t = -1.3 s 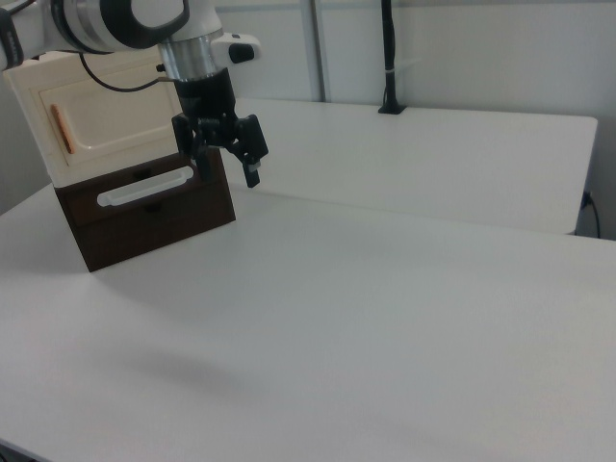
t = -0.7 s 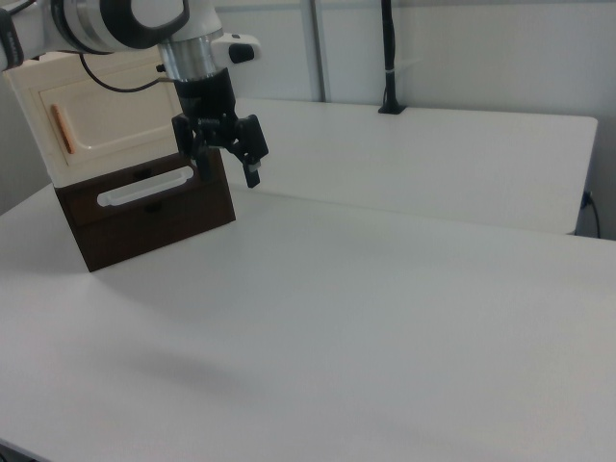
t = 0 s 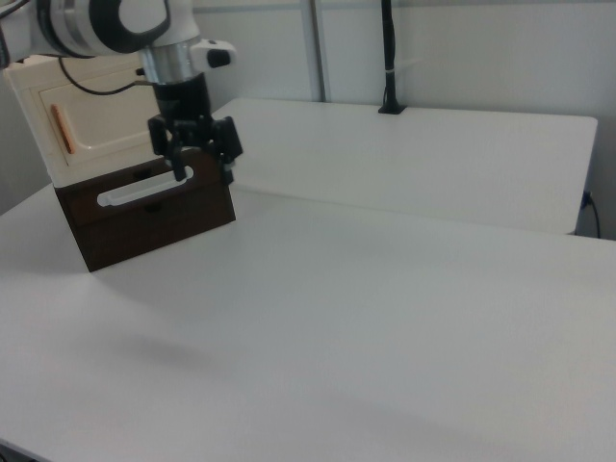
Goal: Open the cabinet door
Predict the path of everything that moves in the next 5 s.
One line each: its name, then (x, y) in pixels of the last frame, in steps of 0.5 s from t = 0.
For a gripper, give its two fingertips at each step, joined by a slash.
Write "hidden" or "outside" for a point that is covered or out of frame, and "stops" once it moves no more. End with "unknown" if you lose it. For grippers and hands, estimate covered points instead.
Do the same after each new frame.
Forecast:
cream cabinet door with orange handle: (120, 110) (120, 110) (120, 110) (120, 110) (120, 110) (120, 110) (120, 110) (129, 113) (141, 116) (154, 120) (172, 120)
gripper: (230, 184)/(187, 180) (151, 153)/(106, 153) (101, 128)/(56, 136) (79, 133)/(42, 141) (71, 134)/(43, 140) (79, 118)/(50, 124) (65, 119)/(53, 121) (63, 120)/(54, 122) (90, 127)/(70, 129) (120, 101)/(74, 104) (106, 104)/(61, 107)

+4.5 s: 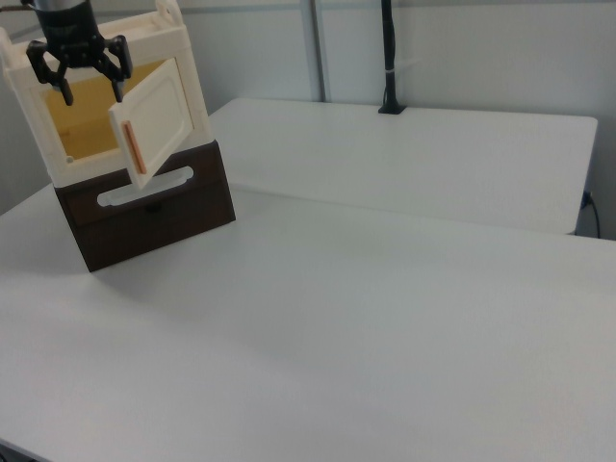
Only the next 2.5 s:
cream cabinet door with orange handle: (154, 120) (173, 120) (194, 117) (221, 109) (220, 110) (214, 113)
gripper: (119, 100)/(72, 103) (108, 106)/(63, 108) (186, 114)/(144, 115) (211, 139)/(172, 140) (218, 167)/(174, 165) (221, 176)/(177, 172)

